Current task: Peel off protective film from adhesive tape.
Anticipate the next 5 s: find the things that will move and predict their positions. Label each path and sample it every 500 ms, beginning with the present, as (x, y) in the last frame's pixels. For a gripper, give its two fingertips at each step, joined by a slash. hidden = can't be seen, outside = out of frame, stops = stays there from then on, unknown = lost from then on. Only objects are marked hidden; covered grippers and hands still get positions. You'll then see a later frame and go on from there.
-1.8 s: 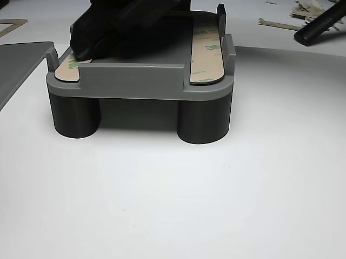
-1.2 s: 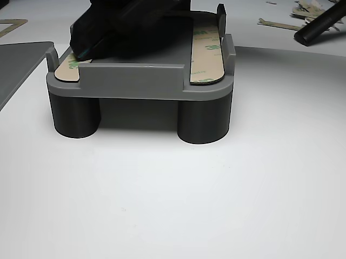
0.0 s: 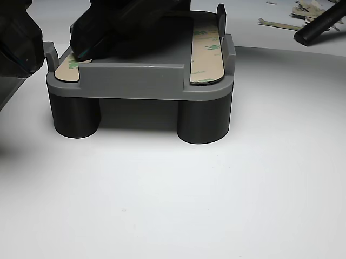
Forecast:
left gripper: (27, 76)/(32, 72) (39, 88)/(45, 84) (44, 91)/(50, 87) (48, 92)/(54, 88) (50, 95)/(56, 91) (52, 98)/(58, 94) stops

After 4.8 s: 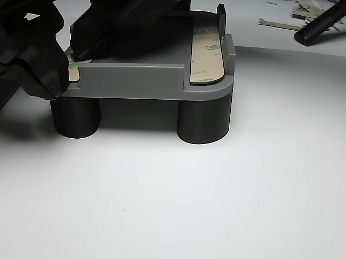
left gripper: (53, 99)/(59, 96) (53, 97)/(59, 94) (53, 95)/(59, 92) (51, 94)/(57, 90) (52, 94)/(58, 90) (54, 93)/(60, 89) (56, 92)/(62, 88) (55, 87)/(61, 83) (55, 81)/(61, 78) (56, 79)/(62, 75) (58, 78)/(64, 74)

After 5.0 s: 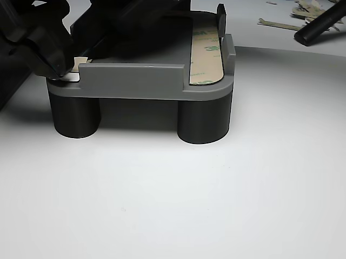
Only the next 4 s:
left gripper: (58, 78)/(64, 74) (55, 81)/(61, 77) (52, 84)/(58, 80) (49, 84)/(55, 81) (45, 83)/(51, 80) (43, 83)/(49, 80) outside outside outside

